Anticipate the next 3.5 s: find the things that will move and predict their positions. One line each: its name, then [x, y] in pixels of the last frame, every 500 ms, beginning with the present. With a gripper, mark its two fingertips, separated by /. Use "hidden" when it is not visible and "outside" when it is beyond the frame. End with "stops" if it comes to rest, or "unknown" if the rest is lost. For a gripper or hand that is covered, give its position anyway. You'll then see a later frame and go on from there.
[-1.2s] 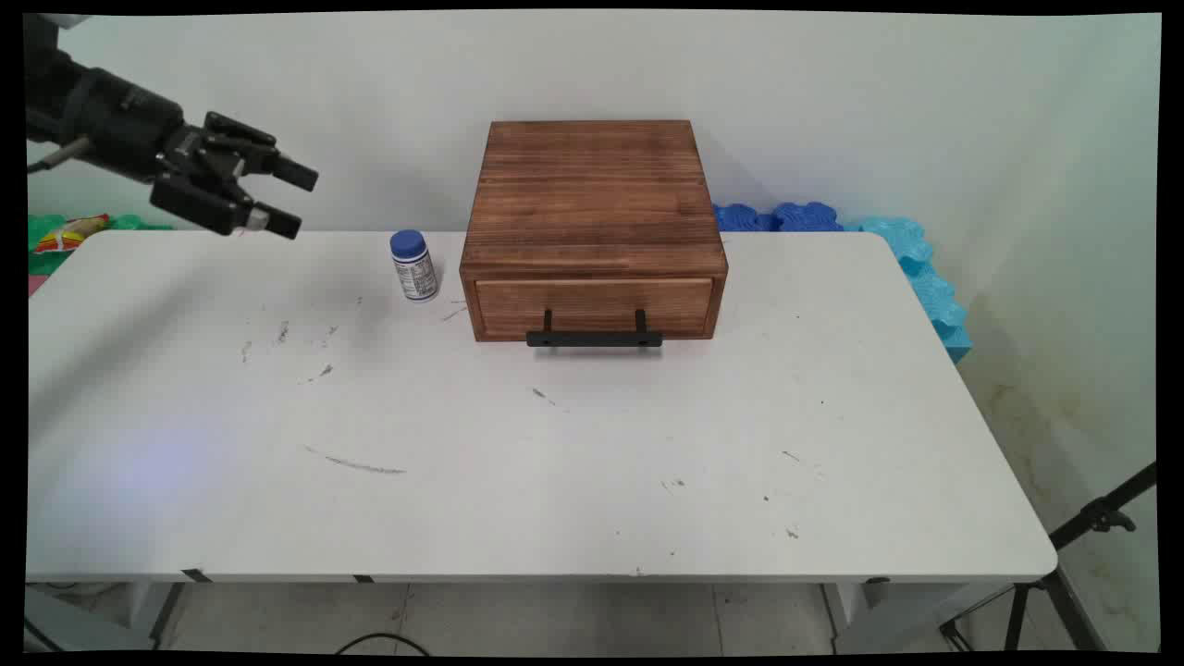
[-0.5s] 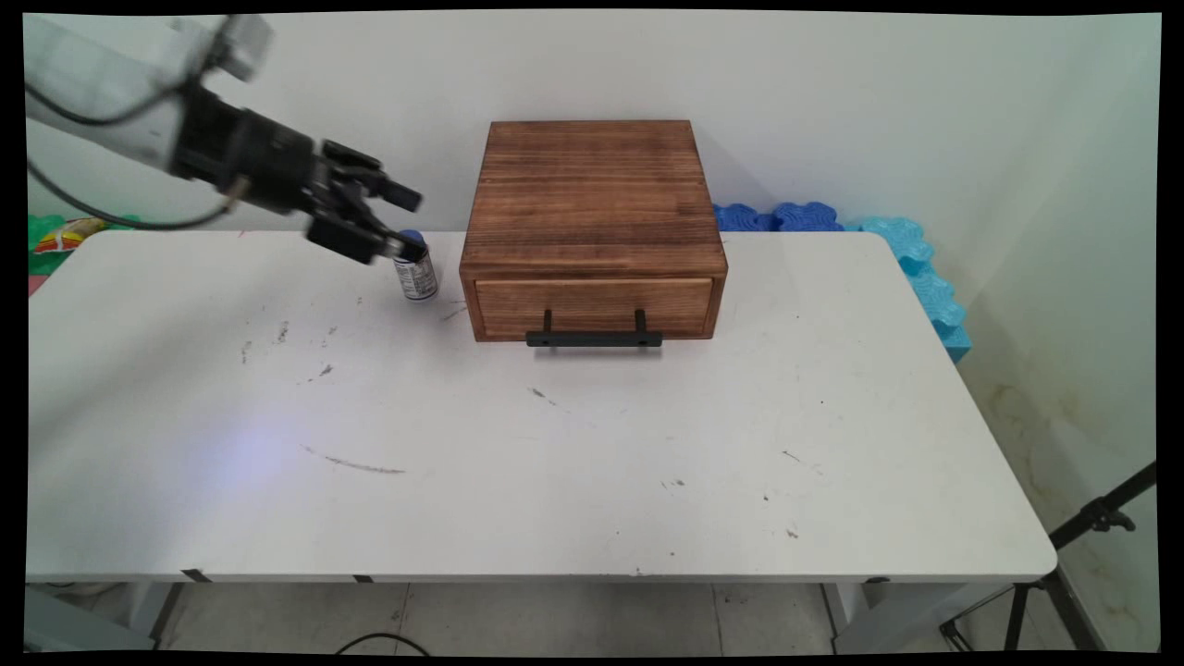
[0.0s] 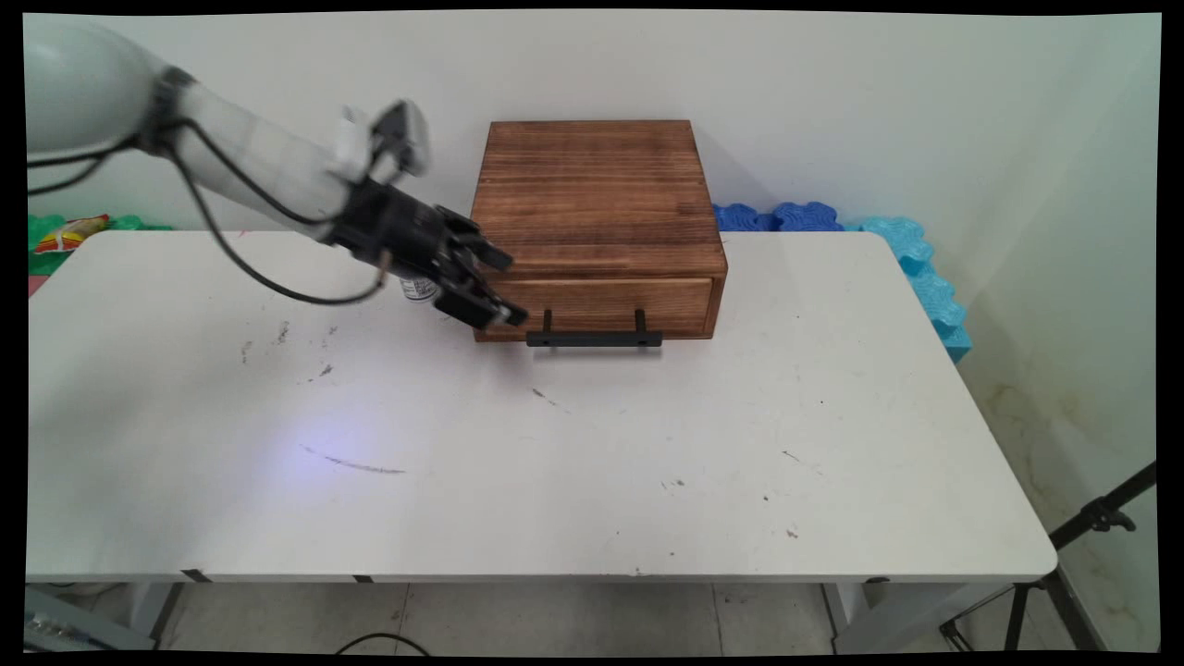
wooden drawer with black handle: [594, 257] [594, 257] [594, 257] [594, 258] [595, 270] [596, 299] [598, 336] [599, 373]
black robot gripper: [509, 263]/[524, 318] [543, 287]/[557, 343] [578, 312]/[590, 368] [596, 331]/[607, 389] [599, 354]/[611, 417] [600, 394]/[610, 465] [597, 447]/[606, 525] [593, 499]/[601, 586]

